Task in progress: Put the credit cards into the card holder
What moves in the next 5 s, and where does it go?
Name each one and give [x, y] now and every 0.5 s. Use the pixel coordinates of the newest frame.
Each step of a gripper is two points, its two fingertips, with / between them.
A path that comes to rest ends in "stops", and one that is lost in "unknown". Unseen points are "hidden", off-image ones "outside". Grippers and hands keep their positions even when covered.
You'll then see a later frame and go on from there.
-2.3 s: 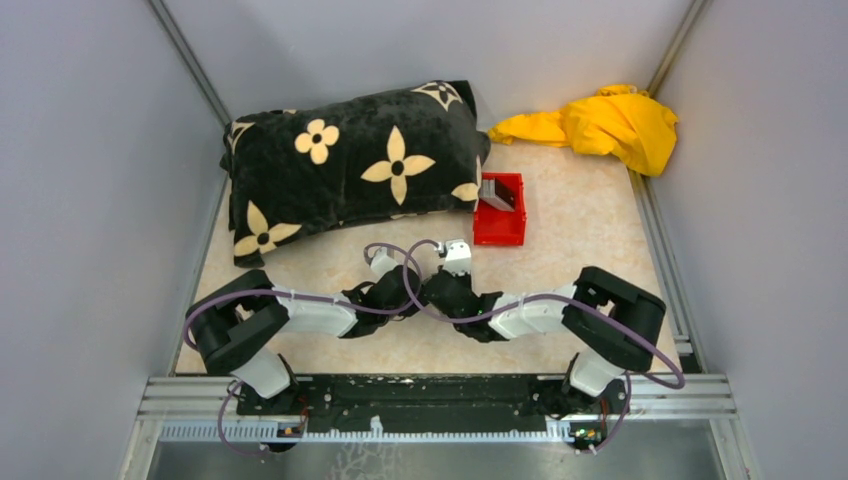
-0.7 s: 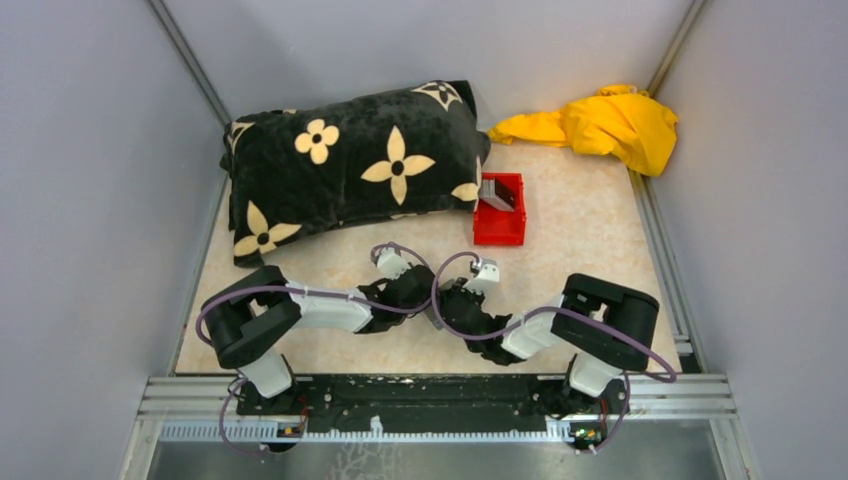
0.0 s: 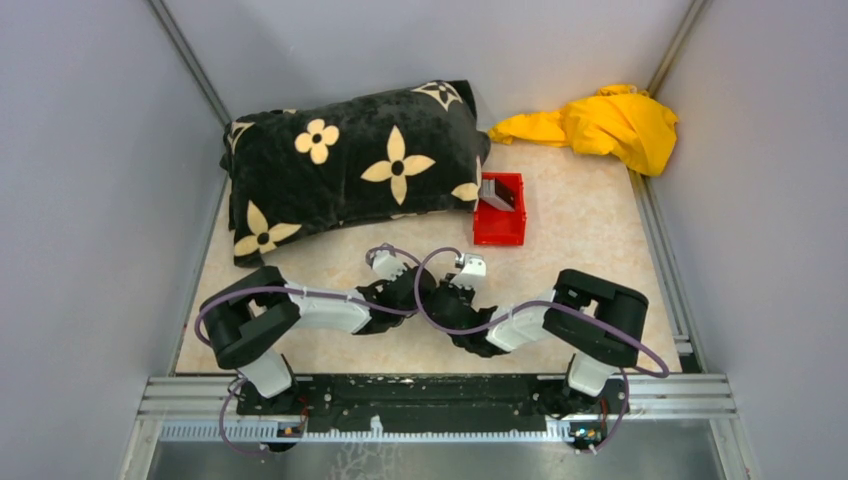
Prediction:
grey card holder: hidden [439, 308] [439, 308] [439, 309] [440, 311] [442, 314] [449, 320] [460, 323] [470, 327] stops
robot's left gripper: [433, 290]/[434, 290] [423, 308]/[427, 306] [420, 322]/[424, 321] [419, 319]/[422, 317] [426, 316]/[429, 315] [426, 317]/[429, 316] [424, 323]/[427, 322] [410, 330]/[410, 330] [404, 315]/[406, 315] [428, 284]/[433, 284] [459, 291]/[462, 291]
robot's right gripper: [441, 293]/[442, 293] [441, 293]/[442, 293] [441, 293]/[442, 293] [441, 293]/[442, 293] [440, 293]/[440, 293] [440, 292]/[441, 292] [441, 301]/[447, 301] [442, 303]/[453, 302] [462, 295]/[474, 293] [490, 301]/[492, 301] [505, 340]/[506, 340]

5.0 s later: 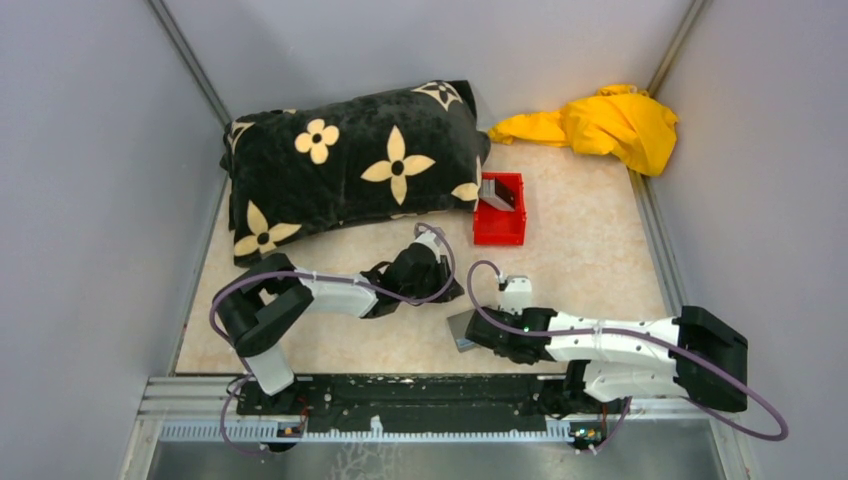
grey card holder: [469, 328] [466, 325] [448, 322] [426, 307] [419, 302] stops
robot's left gripper: [459, 290]/[462, 290] [456, 307]/[457, 307] [431, 311]/[432, 310] [404, 308]/[406, 308] stops
robot's right gripper: [506, 339]/[507, 339] [490, 339]/[491, 339] [474, 323]/[474, 323] [446, 300]/[447, 300] [438, 290]/[440, 289] [439, 275]/[448, 272] [420, 284]/[429, 280] [427, 289]/[435, 285] stops

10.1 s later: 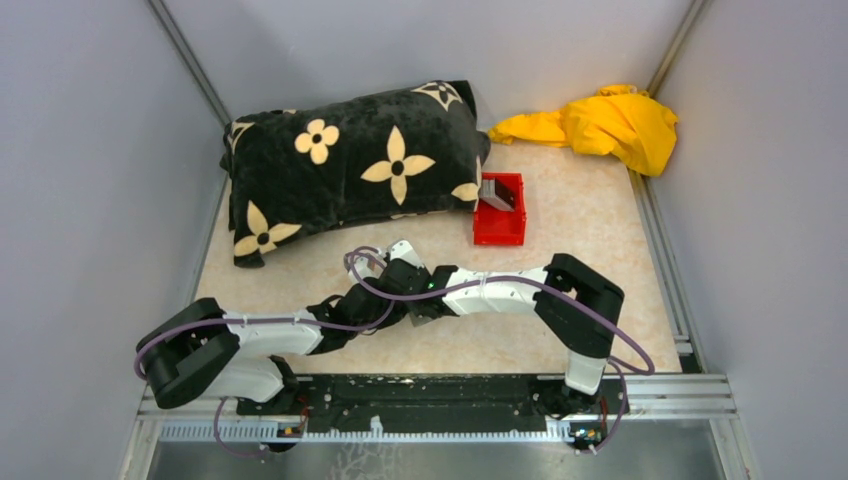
grey card holder: [423, 301] [424, 299] [425, 297] [426, 292] stops
robot's left gripper: [406, 307]/[409, 306] [407, 307]/[409, 306] [408, 306]/[411, 305] [409, 305]/[412, 304] [415, 301]/[418, 300] [399, 304]/[404, 302] [388, 300]/[393, 299] [407, 292]/[410, 291] [408, 287]/[411, 286] [402, 283]/[406, 282] [400, 282]/[404, 281]
robot's right gripper: [424, 298]/[425, 297] [424, 297]/[425, 296] [424, 293]/[425, 293] [424, 291]/[425, 290] [422, 280]/[422, 280] [415, 283]/[425, 279] [424, 251]/[435, 246] [442, 258]/[443, 258] [445, 264]/[446, 264] [447, 275]/[447, 274] [446, 283]/[446, 283]

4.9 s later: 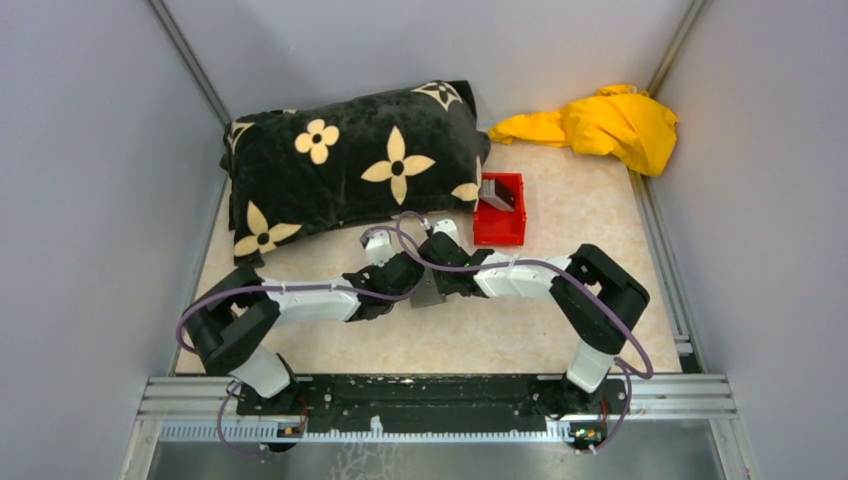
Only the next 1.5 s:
robot's left gripper: [401, 282]/[405, 281] [397, 282]/[402, 280] [373, 265]/[388, 260] [334, 243]/[368, 234]
robot's right gripper: [446, 282]/[446, 282] [445, 284]/[446, 284] [452, 256]/[464, 253] [488, 231]/[529, 231]

